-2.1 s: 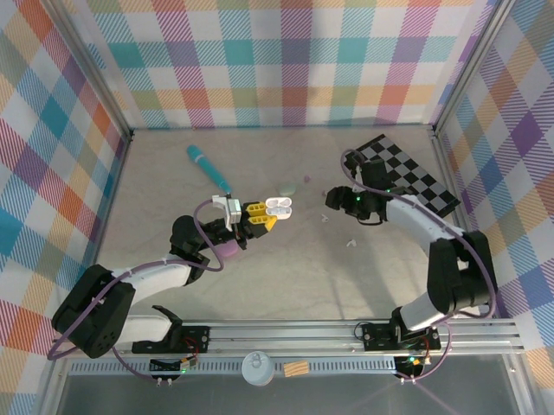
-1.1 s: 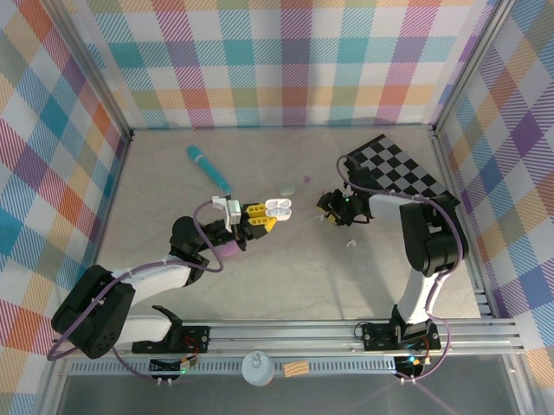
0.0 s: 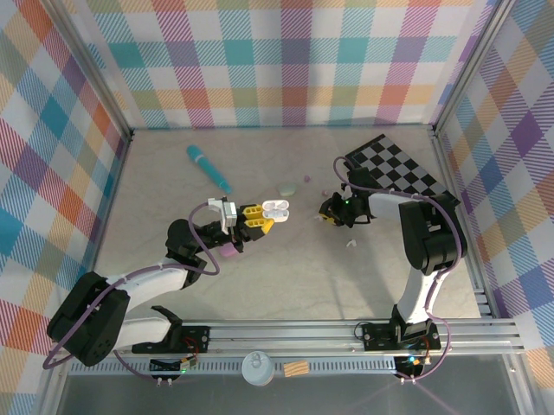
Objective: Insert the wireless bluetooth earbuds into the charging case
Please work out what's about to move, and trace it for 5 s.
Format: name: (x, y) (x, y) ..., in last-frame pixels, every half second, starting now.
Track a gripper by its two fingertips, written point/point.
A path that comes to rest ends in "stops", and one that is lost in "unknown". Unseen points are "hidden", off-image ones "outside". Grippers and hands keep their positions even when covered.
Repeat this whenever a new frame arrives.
white charging case: (275, 211) (275, 211) (276, 211) (279, 210) (280, 208) (281, 206) (281, 204) (280, 201) stops
white earbud: (319, 217) (318, 217) (319, 214) (320, 201) (304, 192) (284, 192) hidden hidden hidden hidden (274, 196)
robot's left gripper: (270, 212)/(271, 218) (270, 212)/(271, 217) (270, 212)/(272, 217) (274, 212)/(276, 216) (275, 211)/(277, 215) (276, 208)/(278, 212) (276, 206)/(278, 210) (276, 203)/(278, 206) stops
robot's right gripper: (320, 214)/(324, 218) (319, 216)/(323, 219) (324, 214)/(327, 217) (325, 197)/(330, 197) (308, 189)/(313, 186) (288, 192)/(292, 188) (279, 196)/(283, 191) (278, 197)/(282, 192) (277, 196)/(281, 191) (275, 203)/(283, 194) (286, 194)/(299, 182)

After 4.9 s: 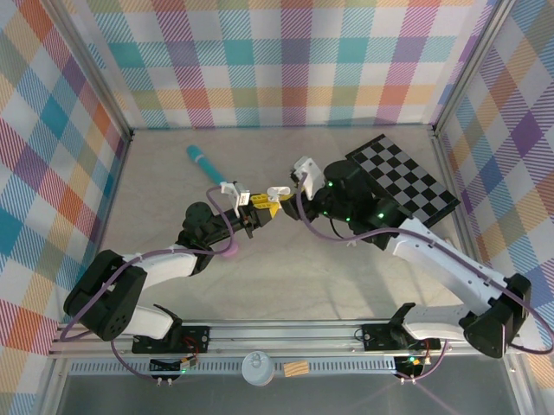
robot's right gripper: (283, 198)/(295, 186) (277, 199)/(290, 188) (273, 199)/(288, 186) (283, 194)/(299, 182) (278, 200)/(294, 189) (285, 197)/(302, 187) (339, 190)/(356, 195) (350, 229)/(363, 238) (345, 234)/(356, 243) (340, 231)/(350, 240) (337, 234)/(345, 240)

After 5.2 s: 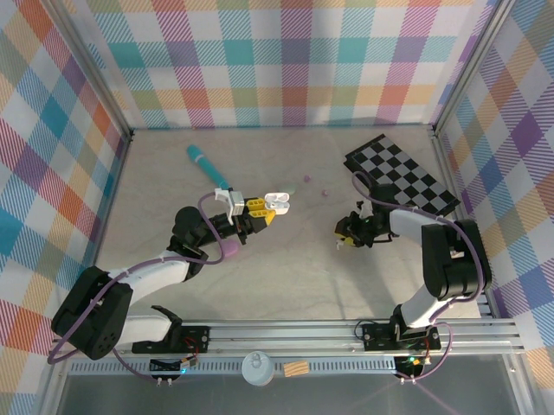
robot's right gripper: (336, 234)/(341, 238) (335, 238)/(342, 241) (335, 240)/(340, 241) (335, 234)/(342, 236) (342, 233)/(356, 236) (335, 225)/(349, 227) (337, 237)/(350, 240) (340, 233)/(351, 237) (343, 235)/(349, 238) stops

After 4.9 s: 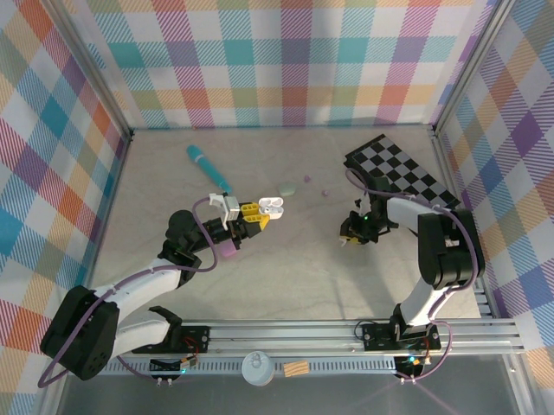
white earbud: (344, 241) (343, 242) (342, 243) (341, 244) (321, 230) (300, 216) (280, 202) (279, 202) (278, 203) hidden (278, 205)
robot's right gripper: (341, 236)/(347, 239) (339, 238)/(344, 241) (339, 239)/(344, 242) (340, 241)/(344, 242) (340, 217)/(344, 217) (312, 193)/(316, 191) (283, 200)/(287, 197) (284, 201)/(288, 198) (283, 201)/(286, 198) (281, 206)/(284, 202) (279, 211)/(287, 200)

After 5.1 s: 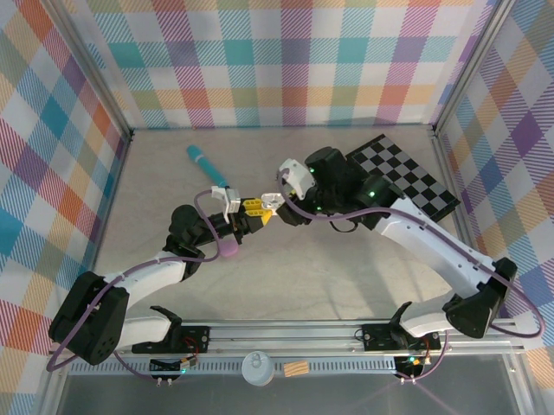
white charging case: (273, 204) (273, 203) (272, 207) (271, 211) (270, 213) (270, 212) (265, 207) (261, 201) (256, 196) stops
robot's left gripper: (268, 206)/(270, 210) (267, 205)/(268, 209) (266, 207)/(267, 212) (265, 208)/(266, 212) (266, 210)/(267, 215) (267, 209)/(267, 214) (247, 190)/(263, 217) (220, 212)/(245, 233) (211, 223)/(238, 238) (210, 230)/(235, 248) (213, 244)/(233, 263)
robot's right gripper: (280, 209)/(290, 197) (278, 185)/(294, 179) (273, 194)/(288, 189) (284, 207)/(293, 194) (278, 218)/(279, 206) (277, 216)/(277, 211) (286, 204)/(288, 201) (273, 204)/(276, 203) (255, 199)/(263, 197) (266, 198)/(280, 189) (270, 208)/(283, 198)

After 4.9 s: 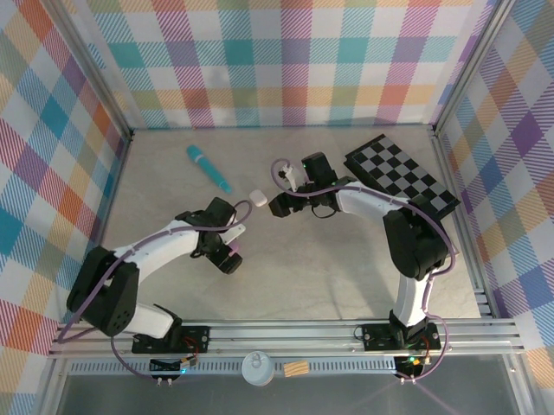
pink charging case: (230, 249) hidden hidden (256, 228) (264, 226) (265, 215) (268, 195) (267, 190) (265, 193) stops
robot's left gripper: (211, 244)/(231, 264) (222, 248)/(233, 260) (227, 244)/(234, 252) (254, 226)/(259, 235) (261, 225)/(266, 234) (256, 217)/(266, 236) (257, 196)/(270, 216) (258, 188)/(269, 204) (263, 191)/(271, 205) stops
robot's right gripper: (270, 208)/(283, 199) (270, 207)/(284, 198) (281, 203)/(296, 200) (282, 213)/(291, 222) (265, 222)/(271, 228) (268, 218)/(270, 220) (273, 193)/(273, 196) (274, 191)/(274, 195) (271, 193)/(271, 196) (271, 194)/(270, 197) (271, 193)/(270, 201)

